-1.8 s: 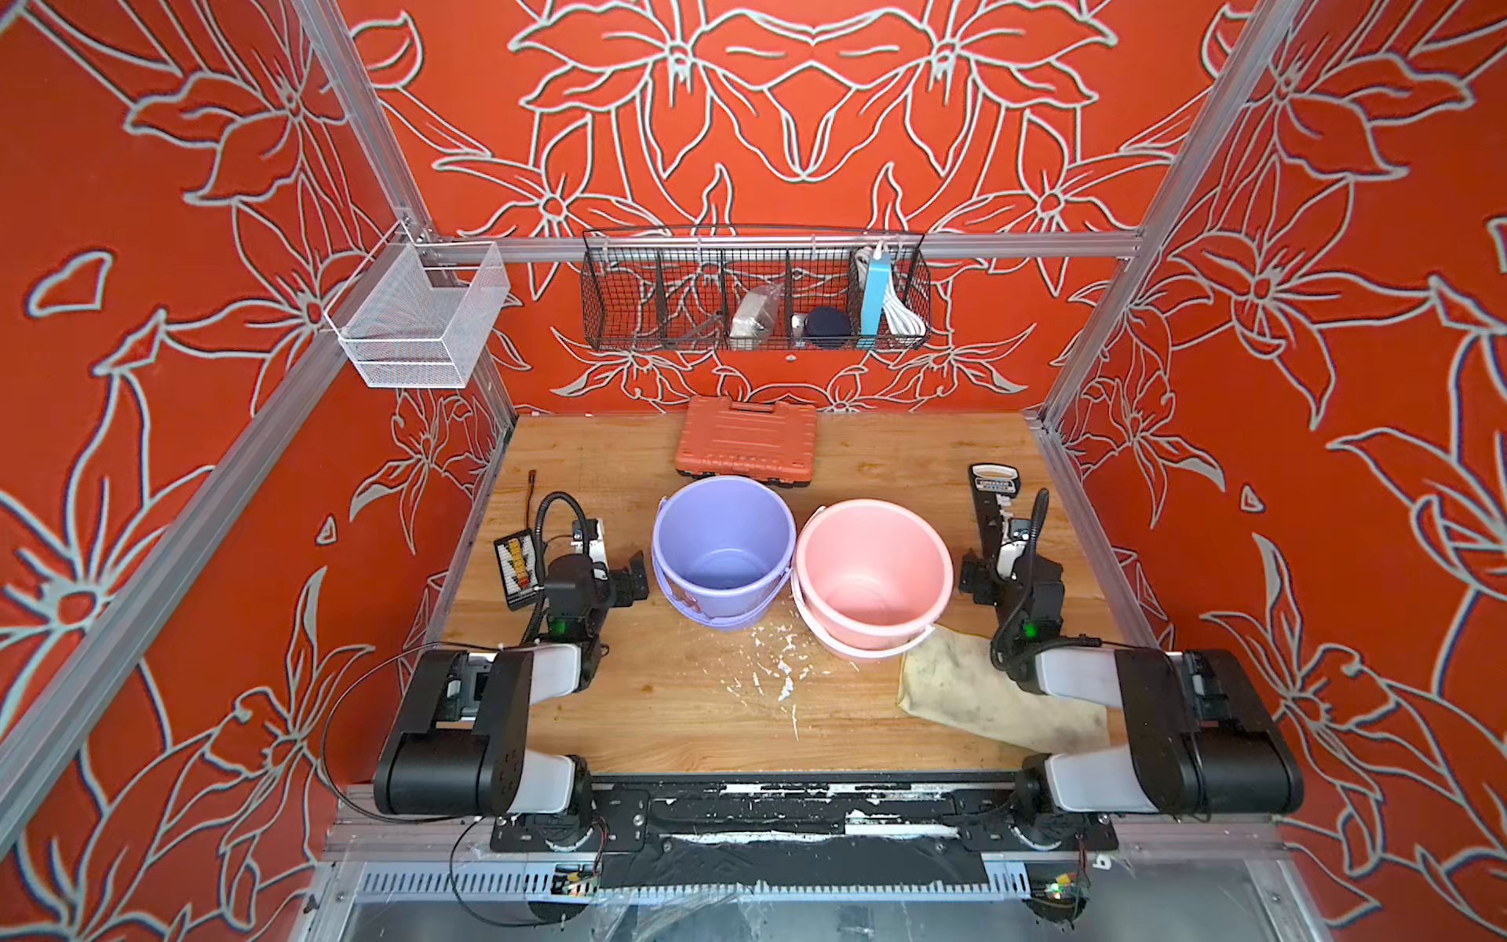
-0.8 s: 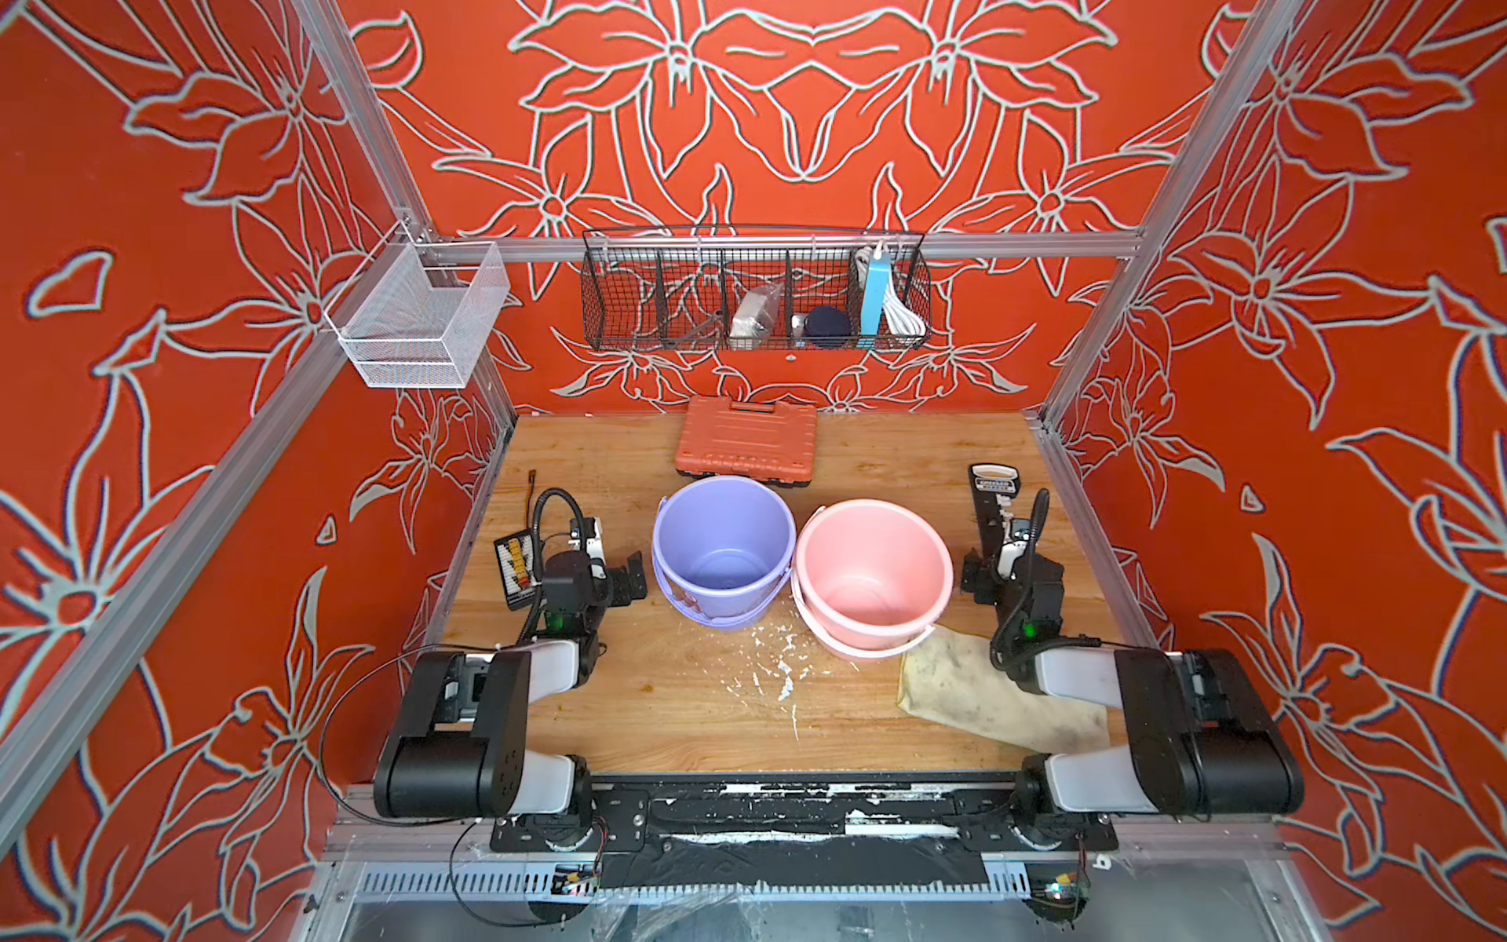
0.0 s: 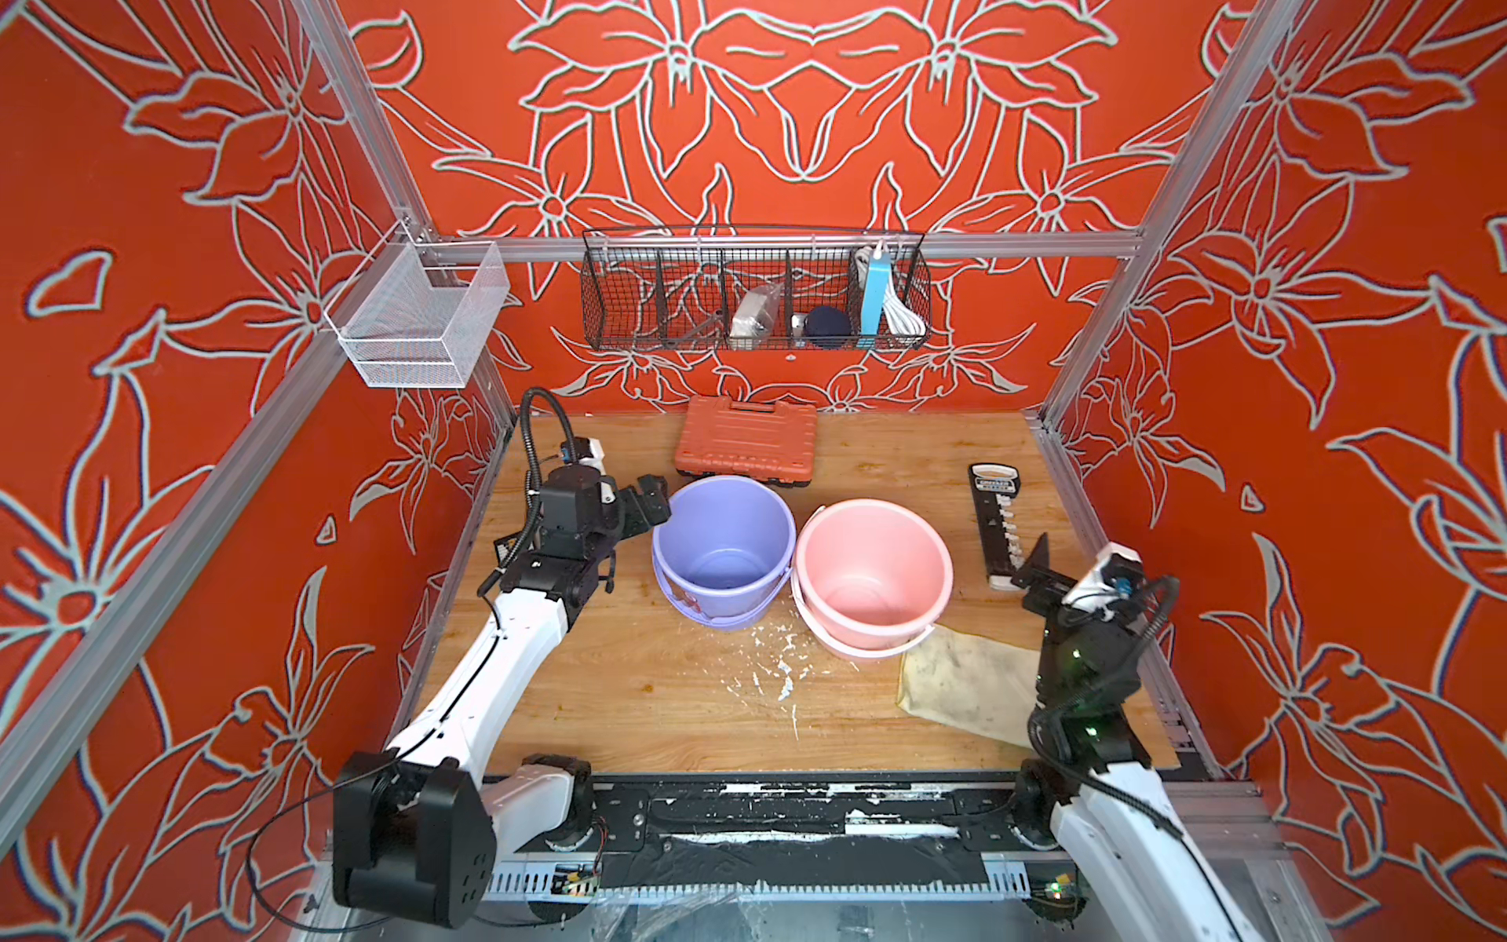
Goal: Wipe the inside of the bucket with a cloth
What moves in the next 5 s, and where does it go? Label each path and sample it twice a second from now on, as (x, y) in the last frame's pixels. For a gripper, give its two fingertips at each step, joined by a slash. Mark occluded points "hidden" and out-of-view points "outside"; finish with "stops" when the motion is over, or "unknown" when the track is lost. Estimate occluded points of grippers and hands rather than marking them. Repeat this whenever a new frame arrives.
pink bucket: (874, 577) (874, 577) (874, 577) (874, 577) (876, 576) (889, 572) (902, 568) (888, 545) (887, 545) (885, 540) (880, 533)
pale yellow cloth: (998, 695) (998, 695) (998, 695) (998, 695) (998, 695) (998, 695) (998, 695) (998, 695) (1000, 690) (1004, 648) (1008, 582)
robot's left gripper: (613, 501)/(663, 482) (703, 527)/(760, 518) (772, 581)/(835, 569) (800, 608)/(843, 596) (821, 608)/(846, 601) (827, 602)/(836, 600) (830, 572)/(836, 570) (808, 547)/(814, 545) (817, 550)/(823, 549) (813, 548)/(819, 547) (806, 539)/(813, 538)
robot's right gripper: (1041, 536)/(1109, 562) (1035, 581)/(1102, 612) (1001, 577)/(1067, 599) (972, 601)/(1033, 621) (961, 608)/(1021, 627) (958, 612)/(1017, 631) (958, 618)/(1018, 639) (957, 638)/(1016, 663) (964, 656)/(1014, 680) (986, 663)/(988, 663) (1010, 577)/(1013, 578)

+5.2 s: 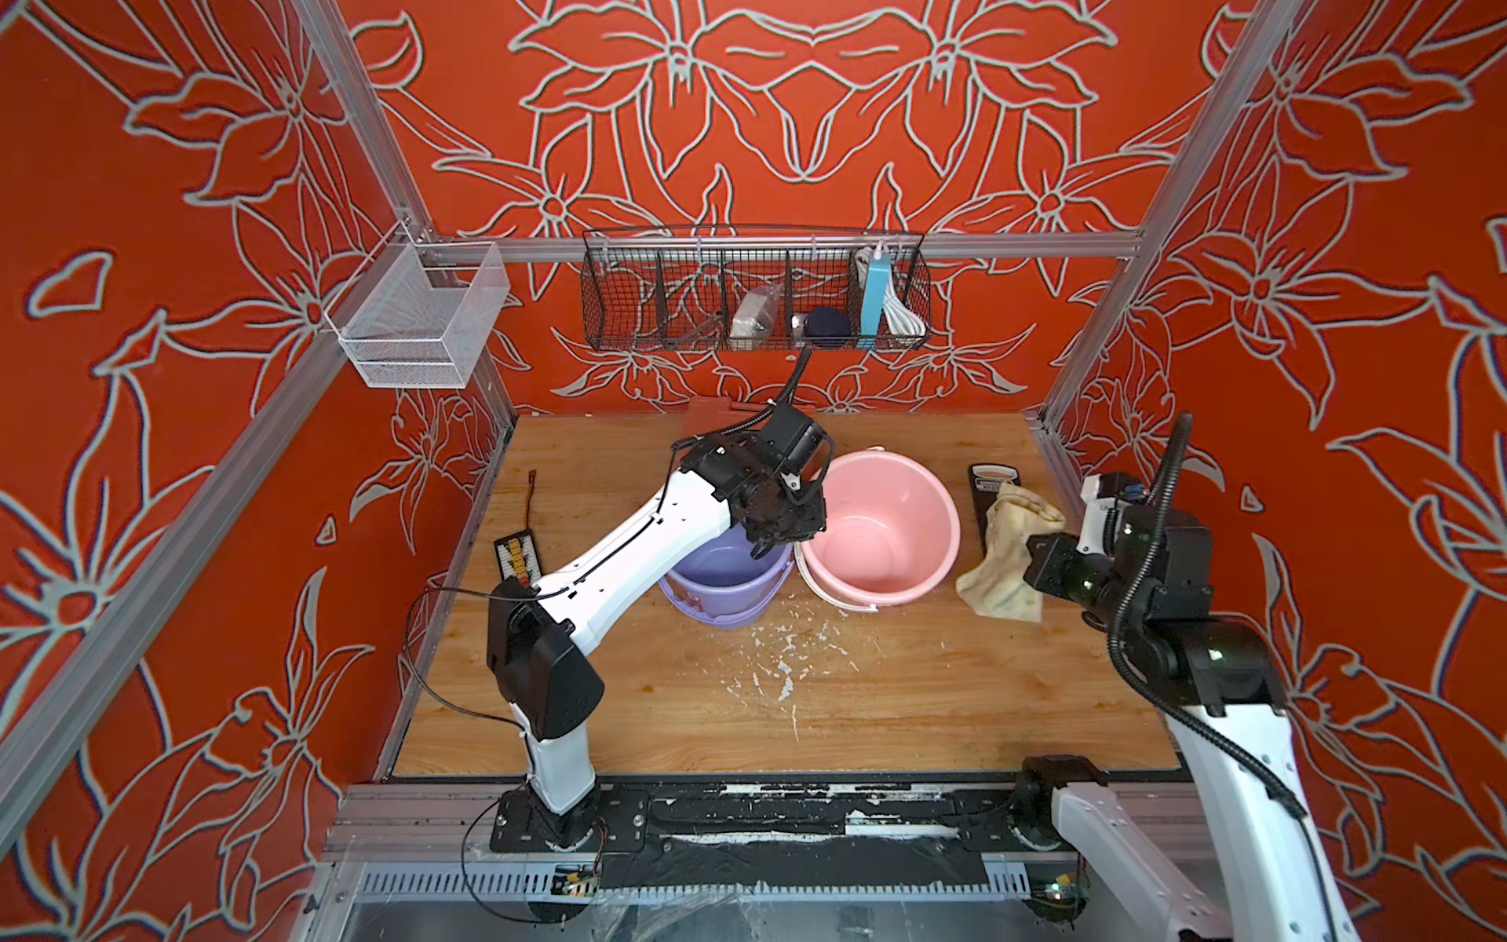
pink bucket: (878, 530) (885, 535) (895, 544) (903, 551) (900, 561) (900, 565) (893, 553) (886, 548) (887, 552) (883, 544) (880, 542)
pale yellow cloth: (1010, 556) (945, 553) (895, 556) (906, 573) (902, 583) (902, 580) (896, 568) (875, 565) (883, 571) (885, 563) (857, 559)
robot's left gripper: (807, 531)/(814, 530) (823, 536)/(829, 535) (829, 538)/(836, 537) (839, 544)/(845, 543) (836, 556)/(842, 555) (837, 560)/(843, 558) (837, 544)/(843, 542) (825, 547)/(831, 545) stops
robot's right gripper: (1026, 540)/(1029, 541) (936, 504)/(938, 504) (895, 536)/(897, 535) (900, 556)/(902, 555) (901, 569)/(903, 568) (899, 580)/(901, 579) (897, 583)/(900, 582) (841, 586)/(842, 586) (878, 567)/(880, 567) (891, 577)/(893, 576) (838, 581)/(840, 581)

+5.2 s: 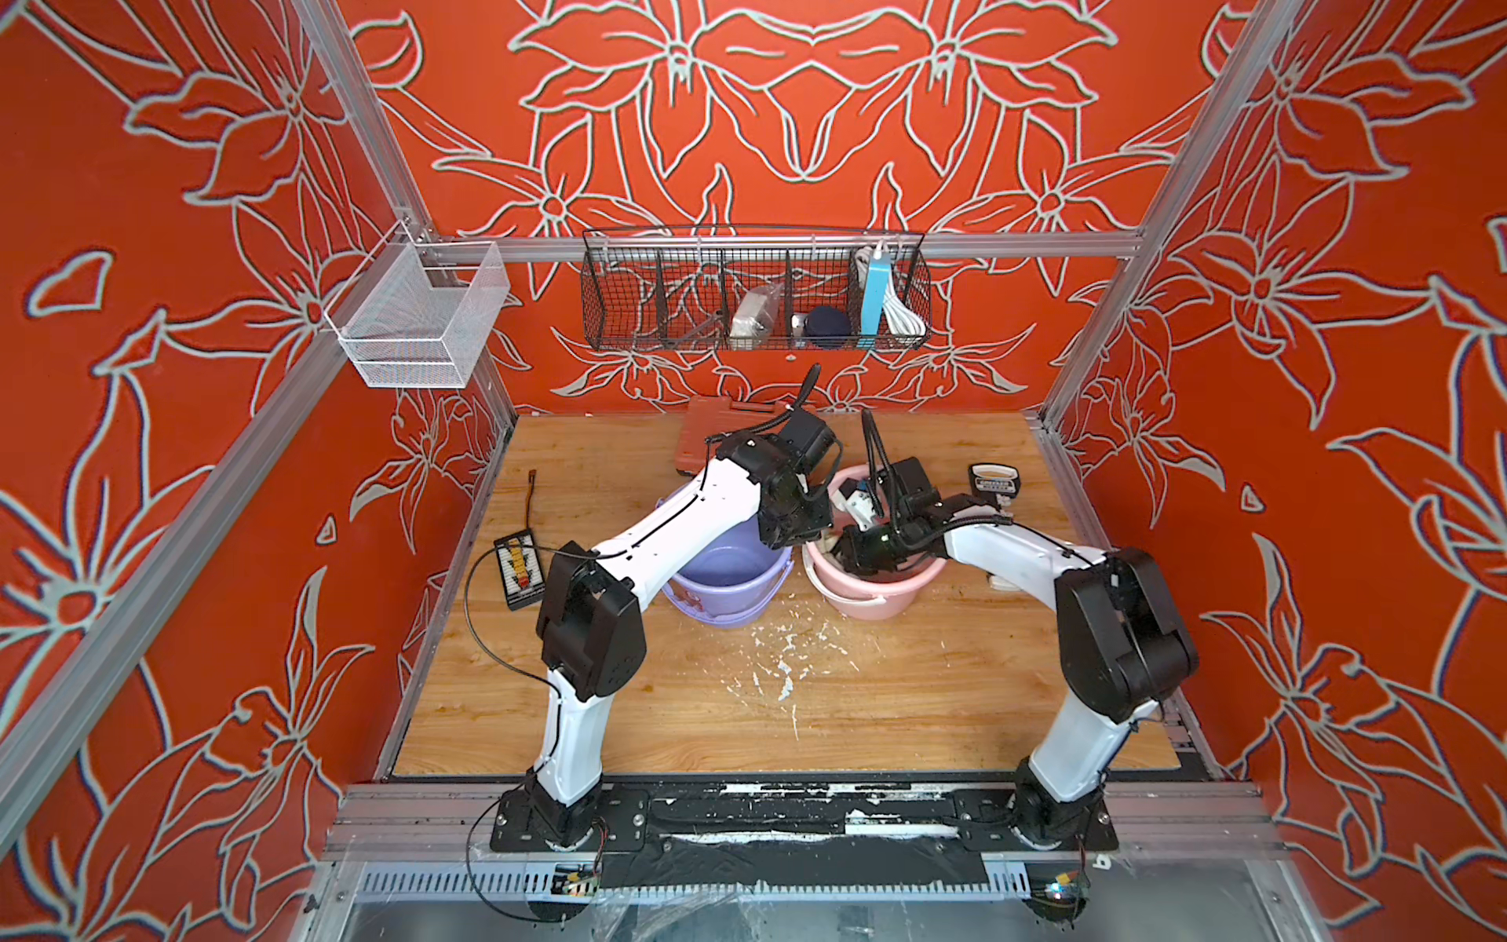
pale yellow cloth: (845, 558) (848, 568) (852, 553) (857, 560) (860, 548) (865, 540) (859, 550) (866, 549) (890, 547) (892, 545) (874, 521)
robot's right gripper: (820, 567)/(822, 568) (816, 565)/(817, 565) (854, 530)/(856, 530) (841, 528)/(843, 528) (821, 525)/(823, 525) (881, 496)/(883, 496) (825, 519)/(826, 519) (853, 512)/(855, 511) (909, 519)/(911, 519) (923, 528)/(925, 527) (855, 479)/(857, 479)

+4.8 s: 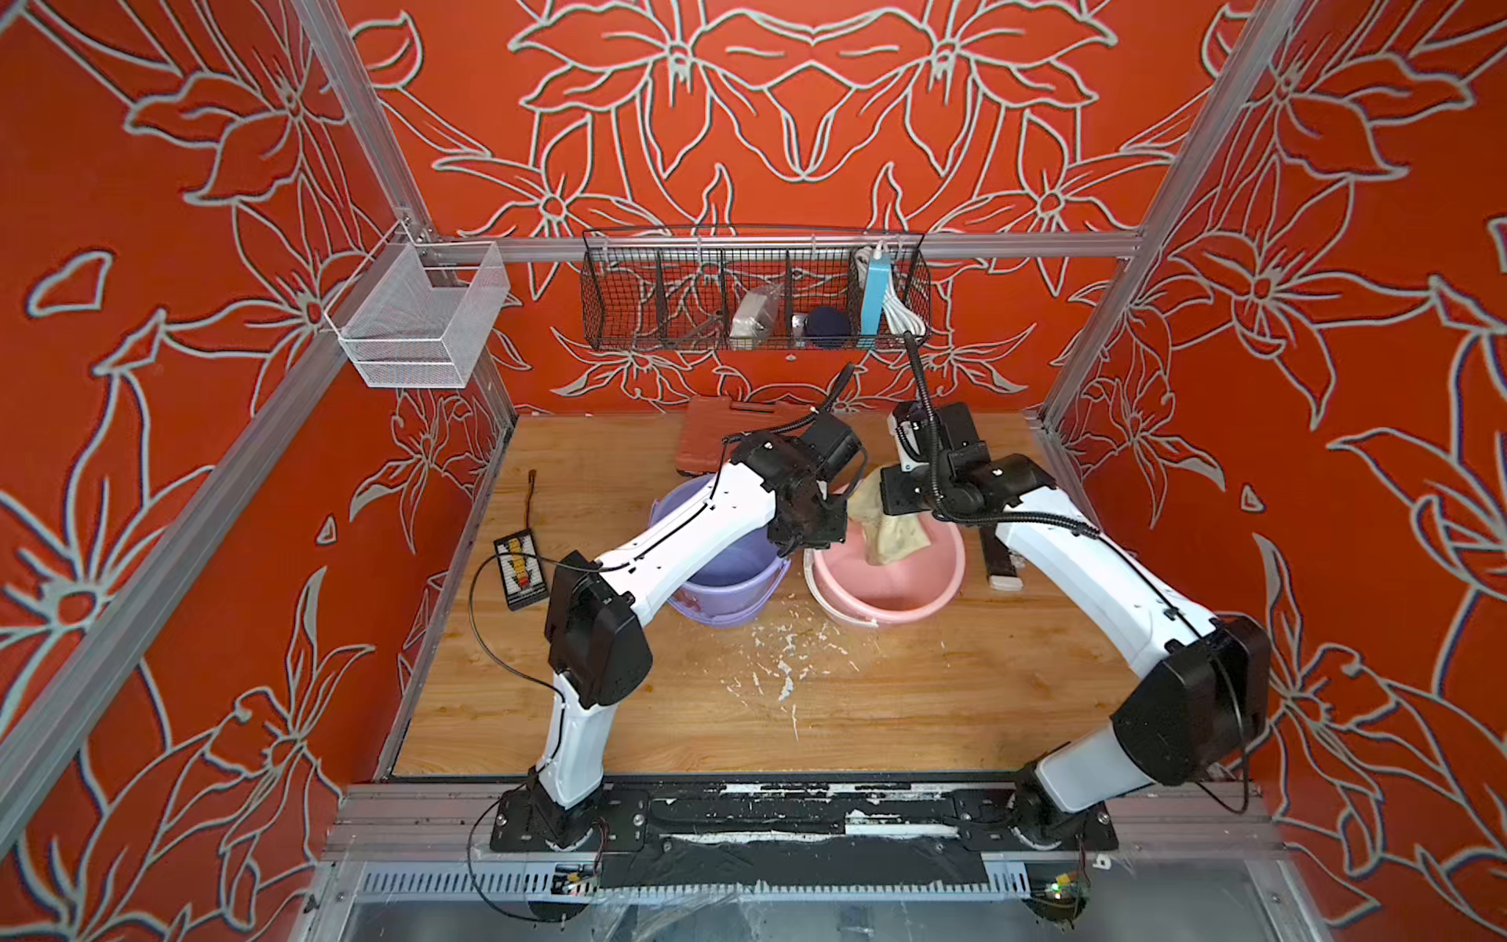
pink bucket: (885, 551) (892, 560) (889, 566) (883, 568) (864, 539) (865, 535) (869, 535) (869, 538) (859, 529) (876, 539) (899, 540)
pale yellow cloth: (885, 518) (862, 530) (858, 538) (876, 528) (894, 553) (872, 576) (853, 559) (903, 584) (1002, 619) (952, 566) (925, 557)
robot's left gripper: (821, 544)/(827, 543) (823, 549)/(829, 549) (825, 553)/(831, 553) (816, 548)/(822, 548) (800, 521)/(805, 521) (807, 519)/(813, 519) (810, 520)/(816, 520) (810, 523)/(816, 523) (797, 513)/(803, 513) (818, 526)/(823, 526) (836, 523)/(842, 523)
robot's right gripper: (887, 486)/(889, 486) (830, 486)/(831, 486) (826, 508)/(828, 508) (873, 485)/(875, 485) (916, 527)/(918, 527) (897, 579)/(899, 579) (852, 573)/(854, 573) (928, 580)/(930, 580) (998, 587)/(1001, 587) (957, 520)/(960, 520) (914, 528)/(916, 527)

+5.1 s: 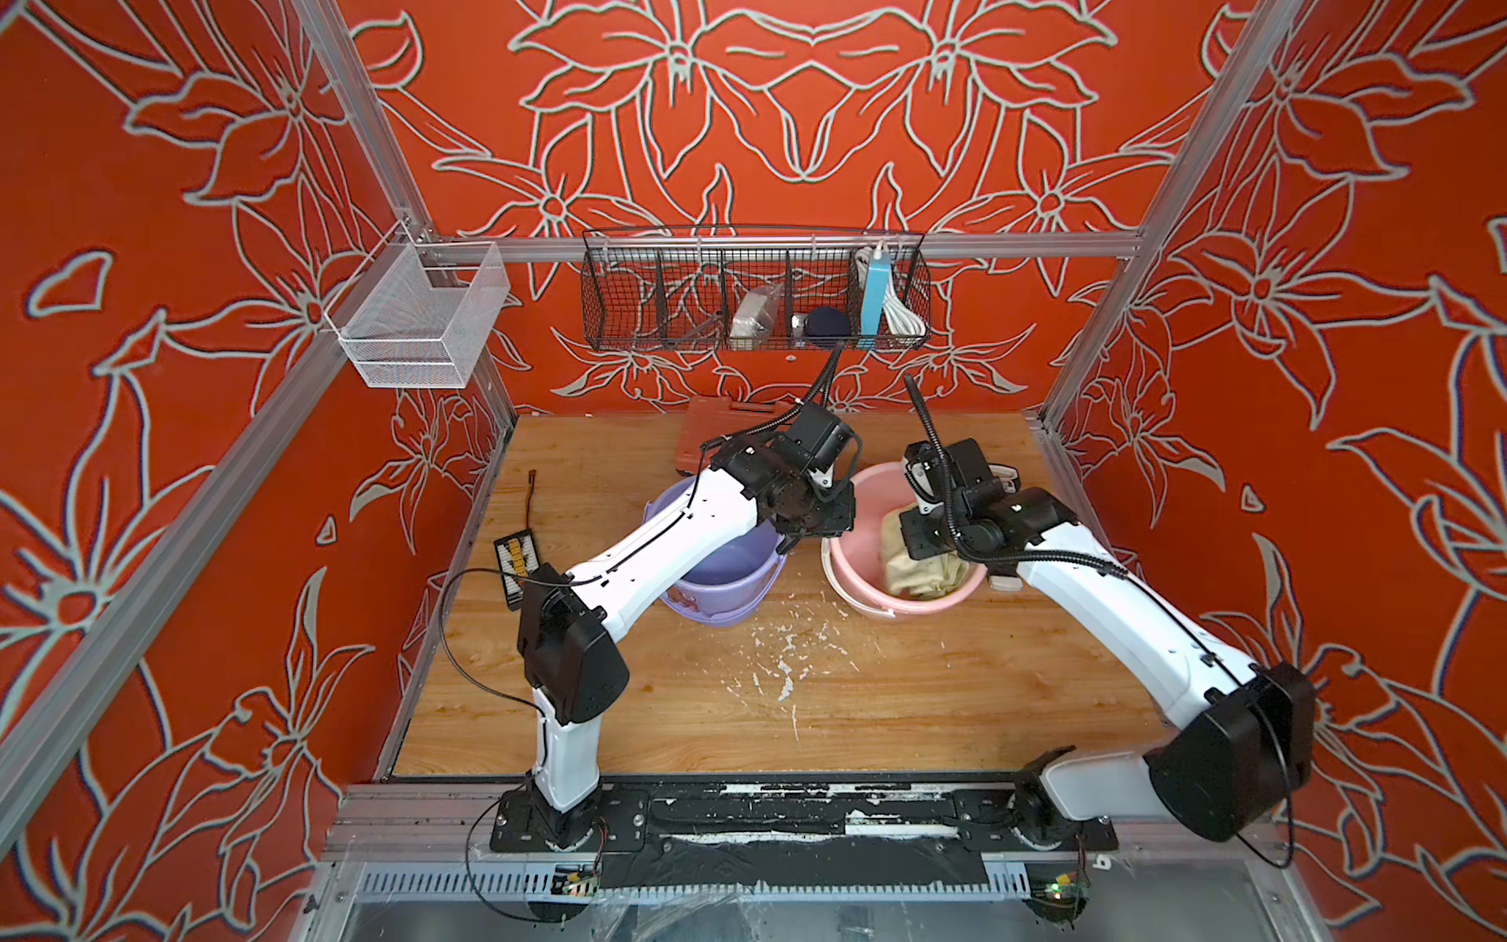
pink bucket: (904, 539) (898, 551) (892, 559) (888, 553) (884, 546) (879, 546) (884, 552) (883, 546) (876, 540) stops
pale yellow cloth: (923, 558) (915, 570) (908, 578) (904, 575) hidden (857, 560) (885, 572) hidden hidden hidden (836, 553)
robot's left gripper: (839, 525)/(845, 525) (832, 532)/(838, 532) (831, 543)/(837, 542) (829, 541)/(834, 539) (828, 536)/(833, 535) (818, 538)/(823, 536) (822, 545)/(827, 544) (821, 538)/(826, 537) (817, 534)/(822, 533) stops
robot's right gripper: (914, 528)/(917, 527) (910, 551)/(912, 550) (901, 566)/(903, 565) (906, 571)/(908, 570) (873, 584)/(875, 583) (827, 576)/(828, 576) (877, 564)/(879, 563) (911, 554)/(913, 553) (874, 577)/(876, 577) (821, 583)/(823, 582) (830, 558)/(832, 558)

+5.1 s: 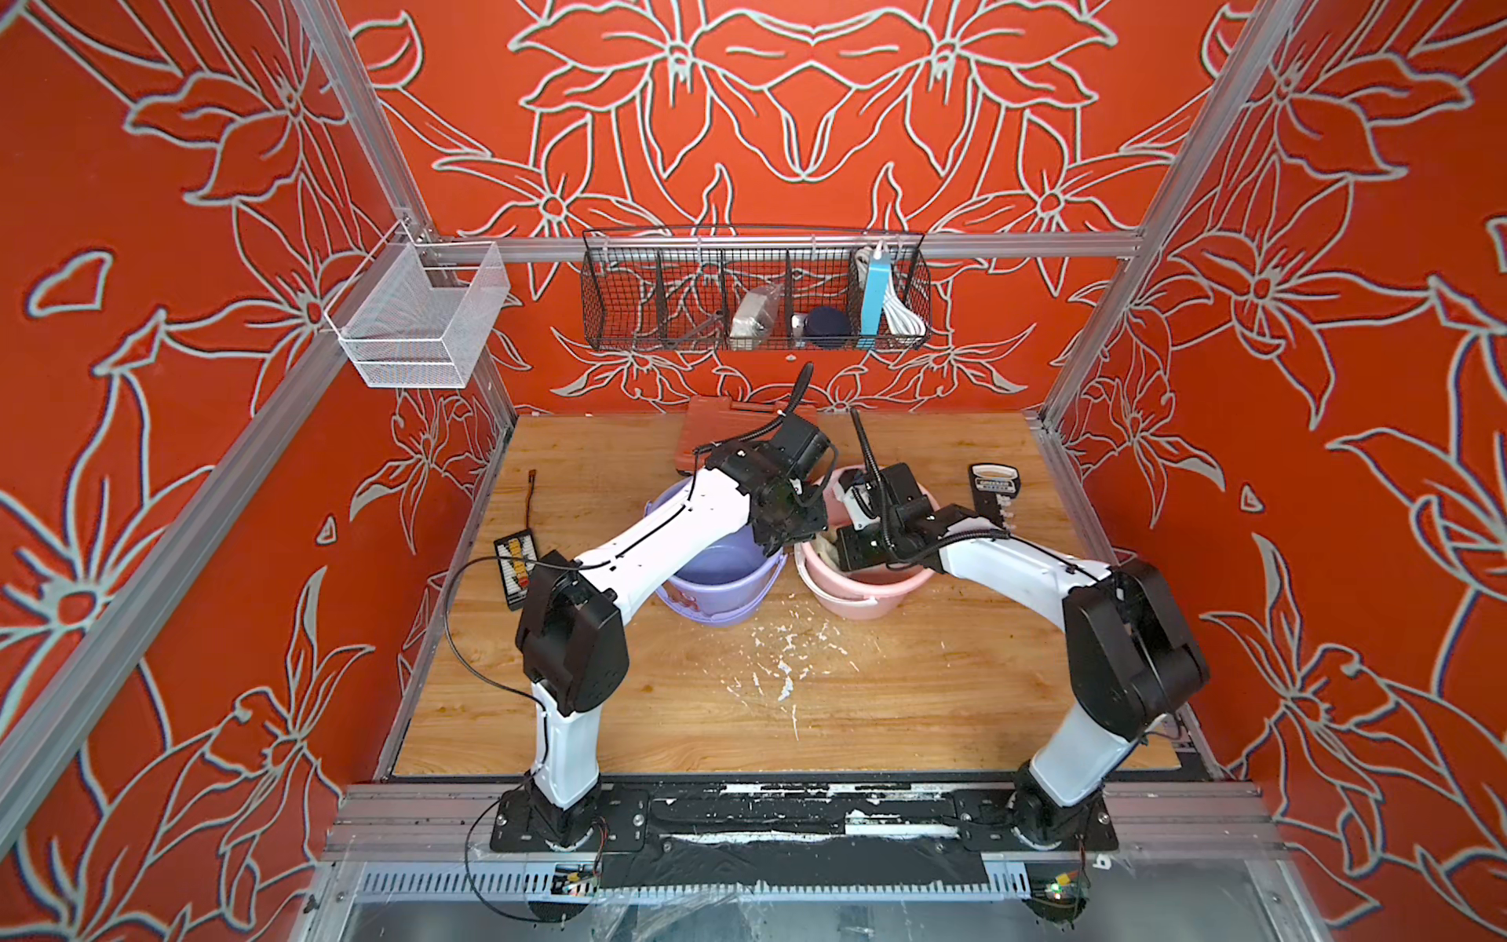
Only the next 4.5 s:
robot's right gripper: (832, 551)/(833, 551) (858, 526)/(860, 526) (824, 531)/(826, 531) (802, 559)/(803, 559) (817, 528)/(818, 527) (810, 520)/(811, 520) (812, 558)/(813, 557) (823, 571)/(825, 570) (809, 581)/(810, 581) (822, 591)/(824, 590)

